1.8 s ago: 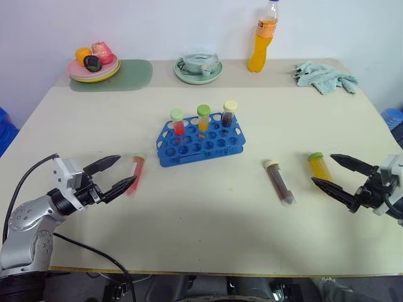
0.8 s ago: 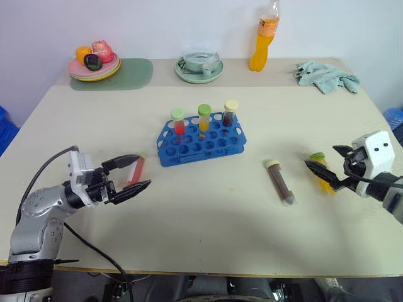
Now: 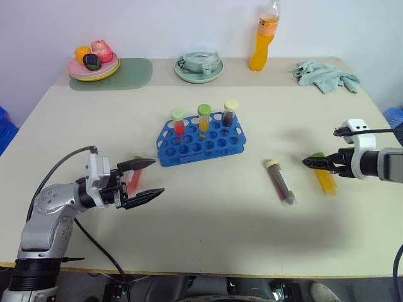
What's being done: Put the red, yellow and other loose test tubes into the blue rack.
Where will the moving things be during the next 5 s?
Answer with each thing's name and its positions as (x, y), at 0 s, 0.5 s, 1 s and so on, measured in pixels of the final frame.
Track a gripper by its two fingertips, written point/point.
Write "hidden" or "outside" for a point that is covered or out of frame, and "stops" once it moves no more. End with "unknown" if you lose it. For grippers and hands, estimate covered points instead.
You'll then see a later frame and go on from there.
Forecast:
yellow test tube with green cap: (324, 173) (321, 172) (307, 168) (298, 167) (295, 170) (291, 173) (290, 173) stops
brown test tube with cream cap: (280, 182) (278, 181) (277, 181) (276, 181) (275, 181) (272, 181) (271, 181) (268, 181) (264, 177) (241, 155) (230, 135)
left gripper: (156, 161)/(165, 189) (158, 162)/(166, 191) (160, 165)/(167, 196) (162, 166)/(169, 197) (162, 165)/(169, 196) (162, 165)/(170, 196) (163, 167)/(171, 197) (164, 167)/(171, 198) (164, 167)/(171, 197) (164, 166)/(172, 195) (157, 159)/(169, 184)
right gripper: (302, 162)/(322, 159) (304, 165)/(321, 161) (292, 161)/(306, 156) (283, 160)/(297, 154) (280, 164)/(296, 156) (272, 171)/(289, 159) (260, 180)/(275, 166) (255, 181)/(269, 169) (252, 176)/(262, 166) (230, 155)/(243, 144) (219, 133)/(234, 125)

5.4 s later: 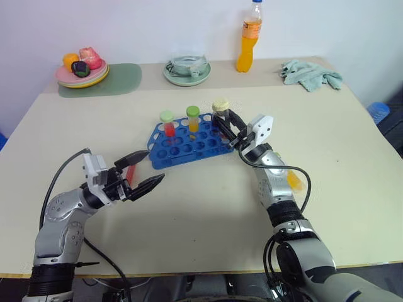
yellow test tube with green cap: (286, 172) (283, 171) (283, 171) (281, 172) (282, 173) (283, 173) (283, 172) (283, 173) (281, 175) (239, 148) (202, 127)
brown test tube with cream cap: (223, 120) (225, 122) (224, 123) (222, 125) (221, 133) stops
left gripper: (149, 152)/(165, 174) (145, 156)/(161, 179) (142, 159)/(157, 182) (145, 150)/(162, 173) (147, 155)/(162, 178) (156, 166)/(166, 192) (167, 177)/(172, 207) (173, 180)/(177, 211) (174, 180)/(179, 211) (169, 173)/(178, 201) (160, 166)/(172, 191)
right gripper: (213, 115)/(229, 109) (215, 115)/(230, 111) (215, 115)/(230, 113) (214, 118)/(229, 116) (205, 126)/(226, 110) (227, 141)/(250, 125) (258, 159)/(280, 145) (269, 168)/(287, 156) (267, 172)/(278, 163) (227, 145)/(240, 135) (191, 121)/(207, 114)

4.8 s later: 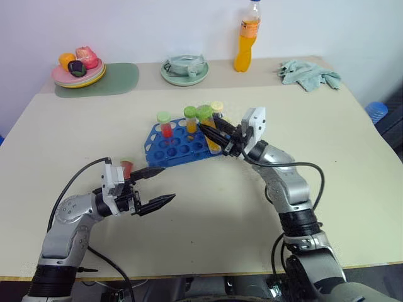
yellow test tube with green cap: (209, 129) (192, 125) (188, 129) (188, 127) (189, 127) (192, 130) (197, 138) (197, 138) (203, 138) stops
left gripper: (166, 168)/(176, 194) (152, 163)/(166, 186) (147, 167)/(161, 190) (147, 167)/(162, 191) (146, 166)/(162, 189) (142, 160)/(159, 180) (128, 149)/(152, 163) (106, 140)/(132, 137) (129, 154)/(138, 152) (123, 160)/(137, 157) (120, 164)/(128, 164)
right gripper: (198, 124)/(213, 115) (182, 118)/(198, 113) (178, 123)/(193, 118) (179, 121)/(192, 115) (180, 122)/(193, 117) (181, 128)/(197, 118) (184, 137)/(205, 116) (230, 161)/(245, 135) (242, 170)/(250, 135) (240, 169)/(248, 135) (238, 171)/(247, 137)

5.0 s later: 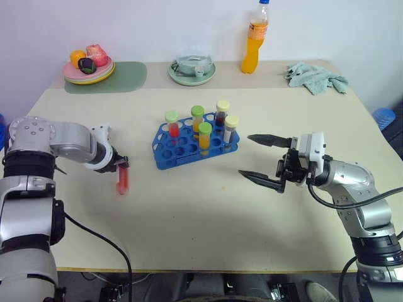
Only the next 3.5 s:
red test tube with pale green cap: (123, 174) (137, 163) (156, 106) (174, 124) (181, 133) (179, 138) (177, 142) (177, 144)
left gripper: (120, 164)/(128, 164) (137, 150)/(144, 152) (144, 96)/(161, 98) (164, 115)/(179, 118) (176, 124)/(187, 130) (172, 131)/(185, 141) (171, 137)/(184, 152) (164, 140)/(178, 158)
right gripper: (238, 171)/(247, 137) (234, 168)/(244, 135) (234, 167)/(249, 137) (233, 173)/(253, 147) (240, 183)/(262, 158) (244, 179)/(266, 154) (249, 175)/(271, 151) (256, 164)/(280, 142)

